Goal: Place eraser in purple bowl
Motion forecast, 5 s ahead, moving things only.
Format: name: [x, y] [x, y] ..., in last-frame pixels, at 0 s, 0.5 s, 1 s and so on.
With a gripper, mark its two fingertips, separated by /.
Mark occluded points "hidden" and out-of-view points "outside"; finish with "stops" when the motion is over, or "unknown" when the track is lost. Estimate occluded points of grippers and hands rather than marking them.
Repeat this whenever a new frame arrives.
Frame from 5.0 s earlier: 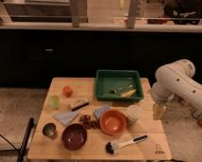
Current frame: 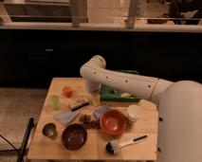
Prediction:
robot's right gripper: [96, 105]/[88, 88] [94, 106]/[86, 90] [93, 108]/[85, 92] [92, 109]/[84, 94] [92, 110]/[84, 95] [93, 111]/[84, 96] [93, 112]/[85, 97] [91, 109]/[83, 93] [88, 107]/[79, 92] [84, 107]/[75, 92] [84, 109]/[75, 95]

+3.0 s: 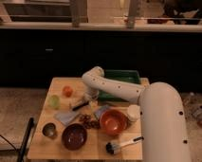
wooden eraser with black felt: [79, 105] [79, 105] [78, 105] [79, 105] [79, 106] [79, 106] [79, 107] [79, 107] [79, 108] [81, 112] [82, 112]
robot's right gripper: [93, 112]/[85, 97] [91, 109]/[83, 93] [88, 107]/[79, 92] [84, 107]/[75, 92] [84, 109]/[75, 95] [81, 105]/[78, 100] [79, 99]/[79, 98] [84, 107]/[77, 97] [87, 110]/[76, 96] [88, 114]/[77, 100] [89, 115]/[78, 101]

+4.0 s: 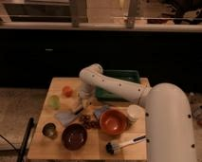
wooden eraser with black felt: [79, 108] [81, 112] [82, 112] [82, 112] [83, 112] [82, 112] [80, 109] [76, 104] [72, 104] [66, 109] [62, 116]
robot's right gripper: [87, 110]/[76, 96] [88, 114]/[77, 100] [89, 115]/[78, 101] [91, 115]/[80, 101] [90, 112]/[84, 105] [88, 108]/[87, 107] [87, 105]/[86, 104] [83, 101]/[83, 100] [79, 99]/[79, 98] [71, 103]/[70, 102] [67, 110]/[66, 110]

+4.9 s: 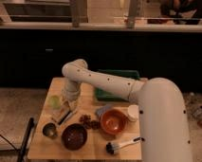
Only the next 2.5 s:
wooden eraser with black felt: [62, 114] [62, 120] [64, 123] [66, 127] [69, 131] [71, 133]
robot's right gripper: [68, 108]/[67, 108] [67, 116]/[65, 116] [68, 120]/[66, 120] [69, 123]/[68, 123] [72, 127]/[70, 127] [80, 129]/[65, 129]

